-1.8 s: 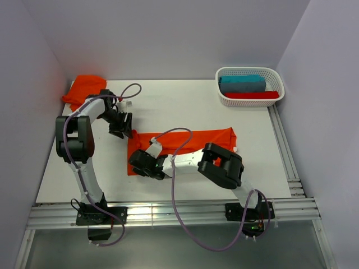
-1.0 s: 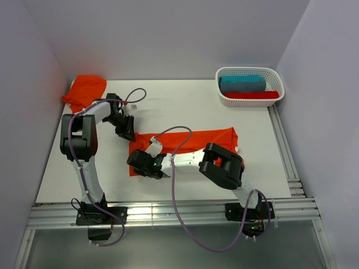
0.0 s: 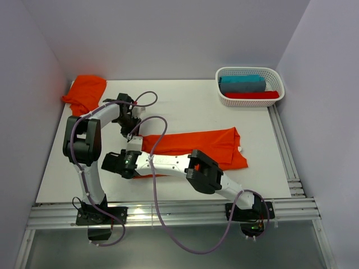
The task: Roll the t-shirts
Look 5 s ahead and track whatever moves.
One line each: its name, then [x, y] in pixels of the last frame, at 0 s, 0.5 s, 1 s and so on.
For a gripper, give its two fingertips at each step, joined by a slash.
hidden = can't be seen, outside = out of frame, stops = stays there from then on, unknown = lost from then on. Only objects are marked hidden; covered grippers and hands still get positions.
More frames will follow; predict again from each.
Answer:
robot's left gripper: [137, 142]/[138, 143] [137, 143]/[138, 143] [136, 143]/[138, 143] [133, 139]/[139, 140] [132, 134]/[140, 136] [124, 144]/[131, 144] [130, 147]/[132, 147] [133, 146]/[133, 146] stops
robot's right gripper: [128, 167]/[137, 168] [131, 171]/[141, 171] [136, 173]/[138, 173] [139, 174]/[139, 174] [134, 173]/[134, 173] [134, 173]/[134, 173] [134, 173]/[134, 173] [129, 166]/[135, 169] [128, 159]/[135, 160] [130, 153]/[138, 154] [127, 153]/[135, 153]

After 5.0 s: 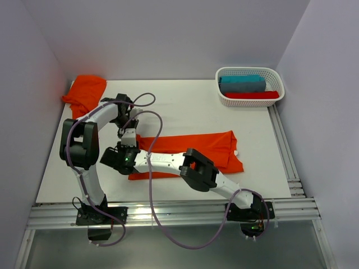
robot's left gripper: [134, 146]/[134, 146] [134, 146]/[134, 146] [134, 146]/[134, 146] [134, 139]/[139, 139] [132, 137]/[138, 137] [133, 151]/[138, 151] [139, 151]/[141, 151] stops
robot's right gripper: [127, 153]/[135, 153] [129, 154]/[136, 154] [133, 155]/[135, 155] [139, 156]/[139, 156] [138, 157]/[138, 157] [138, 157]/[138, 157] [138, 158]/[138, 158] [137, 154]/[142, 157] [140, 165]/[146, 167] [135, 169]/[142, 171] [142, 175]/[143, 175]

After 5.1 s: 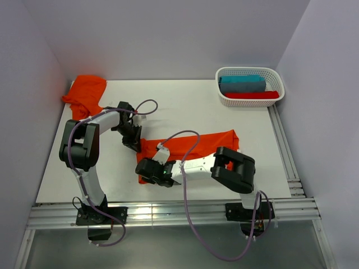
robot's left gripper: [140, 152]/[140, 152] [138, 151]/[142, 151] [135, 146]/[142, 146] [134, 157]/[140, 156] [139, 157]/[143, 155] [144, 156]/[144, 156] [140, 153]/[140, 153] stops
robot's right gripper: [144, 176]/[144, 176] [144, 176]/[144, 176] [142, 177]/[142, 177] [143, 177]/[143, 177] [144, 177]/[144, 177] [144, 176]/[145, 177] [142, 167]/[150, 170] [140, 162]/[145, 162] [135, 157]/[140, 158] [137, 162]/[141, 162] [136, 165]/[142, 165]

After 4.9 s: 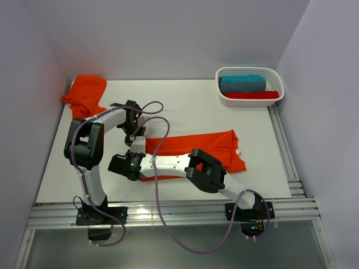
robot's left gripper: [141, 153]/[141, 153] [141, 153]/[141, 153] [141, 154]/[141, 154] [141, 152]/[143, 153] [138, 138]/[145, 139] [134, 156]/[141, 156] [139, 153]/[145, 154] [145, 153]/[149, 153] [144, 151]/[145, 151] stops
robot's right gripper: [136, 164]/[142, 164] [136, 166]/[143, 166] [138, 167]/[143, 168] [143, 169]/[143, 169] [144, 171]/[144, 171] [143, 169]/[143, 169] [143, 168]/[143, 168] [143, 168]/[143, 168] [143, 166]/[146, 170] [136, 169]/[143, 171] [141, 171]/[149, 172]

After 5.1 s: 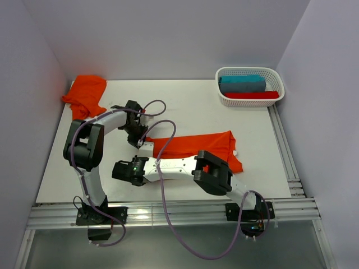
robot's left gripper: [144, 151]/[144, 151] [143, 150]/[145, 151] [144, 141]/[152, 142] [140, 152]/[148, 152] [145, 151]/[146, 151] [145, 151]/[145, 151] [145, 151]/[145, 151] [145, 150]/[145, 151] [144, 150]/[145, 150] [145, 150]/[145, 150] [145, 137]/[153, 139]
robot's right gripper: [143, 172]/[148, 172] [150, 174]/[151, 174] [152, 173]/[152, 173] [148, 172]/[148, 172] [146, 170]/[149, 173] [143, 173]/[152, 177] [145, 170]/[155, 172] [139, 163]/[147, 163] [141, 165]/[149, 165] [144, 167]/[150, 167] [151, 170]/[152, 170]

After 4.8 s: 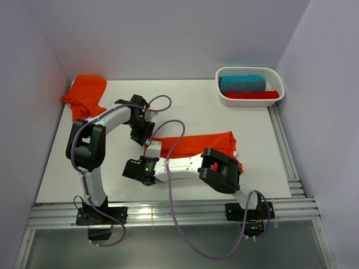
robot's left gripper: [143, 145]/[149, 147] [141, 135]/[149, 137] [140, 154]/[147, 155] [146, 154]/[147, 154] [146, 154]/[147, 154] [146, 154]/[147, 154] [145, 153]/[147, 154] [144, 153]/[147, 154] [144, 153]/[147, 154] [144, 153]/[148, 154] [147, 140]/[156, 142]
robot's right gripper: [149, 169]/[151, 169] [150, 169]/[151, 169] [147, 167]/[147, 167] [145, 166]/[148, 170] [141, 168]/[149, 172] [136, 160]/[142, 161] [143, 162]/[148, 162] [141, 166]/[149, 166] [144, 170]/[151, 170] [148, 172]/[151, 172] [153, 174]/[154, 175]

